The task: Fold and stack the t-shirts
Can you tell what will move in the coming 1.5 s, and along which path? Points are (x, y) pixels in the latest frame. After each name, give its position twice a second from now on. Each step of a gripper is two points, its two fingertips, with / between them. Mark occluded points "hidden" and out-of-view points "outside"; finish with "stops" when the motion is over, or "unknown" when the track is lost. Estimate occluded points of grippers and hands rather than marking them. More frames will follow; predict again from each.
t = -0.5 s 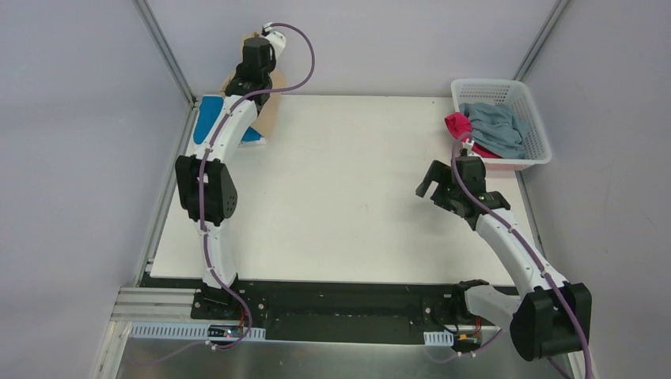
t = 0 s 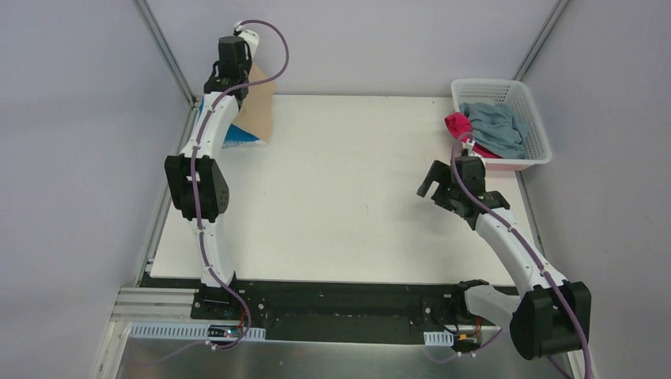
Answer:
folded tan t-shirt: (247, 101) (242, 113) stops
robot's left gripper: (229, 74)/(230, 74) (215, 96)/(215, 96) (200, 93)/(227, 97) (213, 88)/(244, 85)

